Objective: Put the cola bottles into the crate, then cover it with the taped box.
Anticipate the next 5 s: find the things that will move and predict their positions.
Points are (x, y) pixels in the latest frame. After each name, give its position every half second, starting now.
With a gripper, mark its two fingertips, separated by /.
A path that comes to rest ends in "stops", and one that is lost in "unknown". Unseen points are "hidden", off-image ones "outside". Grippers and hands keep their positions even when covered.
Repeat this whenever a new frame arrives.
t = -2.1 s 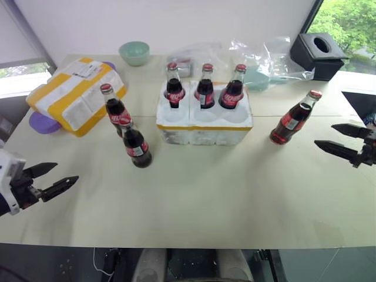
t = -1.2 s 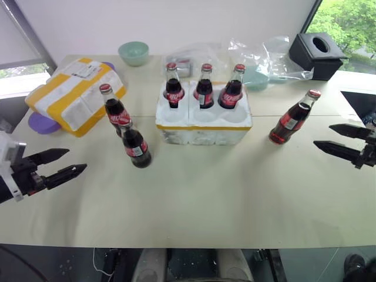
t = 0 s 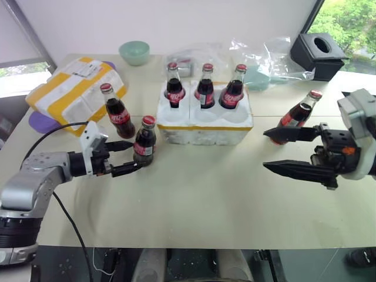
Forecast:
glass cola bottle: (145, 143) (139, 142) (134, 141) (131, 143) (164, 116) (211, 78) (224, 87) (222, 94) (212, 103) (205, 107) (205, 107)
left gripper: (134, 145)/(142, 166) (135, 140)/(146, 158) (135, 136)/(150, 150) (136, 139)/(150, 154) (171, 115)/(182, 131) (218, 81)/(229, 96) (229, 90)/(236, 103) (227, 95)/(236, 108) (203, 92)/(215, 109) (168, 91)/(184, 113) (107, 118)/(130, 131)
right gripper: (263, 133)/(263, 164) (261, 130)/(259, 159) (258, 127)/(256, 154) (256, 127)/(254, 154) (255, 130)/(250, 156) (255, 131)/(247, 156) (260, 127)/(249, 152) (272, 120)/(257, 141) (269, 118)/(254, 138) (265, 116)/(250, 136) (258, 115)/(246, 134)

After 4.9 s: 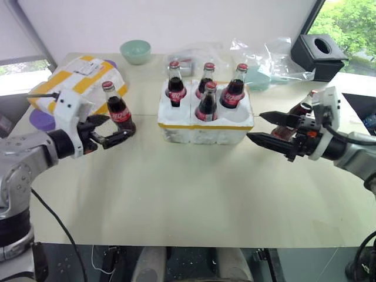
glass cola bottle: (118, 112) (118, 112) (123, 103) (130, 91) (143, 64) (168, 78) (175, 93) (175, 104) (172, 107) stops
left gripper: (110, 118)/(133, 133) (98, 119)/(121, 124) (113, 105)/(134, 112) (127, 93)/(147, 101) (149, 66)/(167, 76) (175, 78)/(188, 90) (180, 93)/(191, 105) (177, 94)/(187, 110) (168, 80)/(178, 103) (175, 117)/(182, 140) (175, 130)/(182, 153)
right gripper: (258, 115)/(246, 135) (257, 115)/(245, 134) (260, 115)/(246, 135) (262, 115)/(248, 135) (264, 115)/(250, 135) (265, 121)/(249, 139) (265, 120)/(250, 137) (272, 121)/(255, 138) (281, 125)/(262, 141) (319, 138)/(292, 142) (312, 127)/(288, 130)

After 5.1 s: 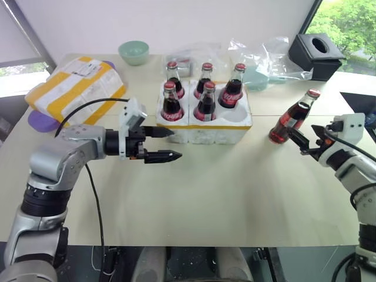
glass cola bottle: (294, 119) (293, 119) (293, 106) (288, 58) (257, 81) (246, 98) (239, 103) (234, 107) stops
left gripper: (175, 133)/(182, 155) (174, 132)/(183, 155) (173, 131)/(183, 155) (170, 131)/(180, 153) (167, 129)/(177, 151) (166, 128)/(177, 150) (130, 136)/(147, 152) (84, 147)/(110, 154) (52, 138)/(72, 145) (47, 122)/(58, 134) (46, 115)/(54, 126)
right gripper: (311, 125)/(287, 128) (301, 119)/(279, 122) (295, 103)/(273, 106) (287, 60)/(263, 64) (258, 83)/(235, 89) (244, 97)/(226, 105) (257, 104)/(242, 118) (275, 110)/(264, 132) (266, 113)/(258, 141) (254, 111)/(246, 139) (257, 110)/(248, 137)

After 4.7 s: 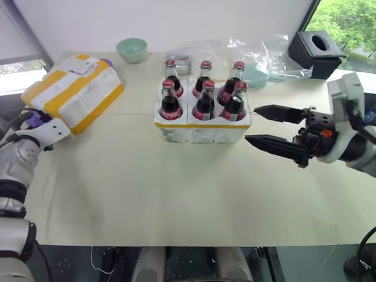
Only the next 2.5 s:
white foam box with yellow tape: (76, 95) (72, 92) (88, 65) (124, 31) (179, 35) (200, 58)
left gripper: (46, 117)/(55, 129) (46, 114)/(54, 123) (52, 81)/(59, 90) (71, 41)/(76, 52) (112, 38)/(115, 50) (135, 51)/(135, 62)
right gripper: (253, 110)/(244, 137) (260, 110)/(250, 137) (270, 113)/(259, 139) (279, 117)/(267, 141) (281, 118)/(269, 140) (282, 118)/(268, 139)

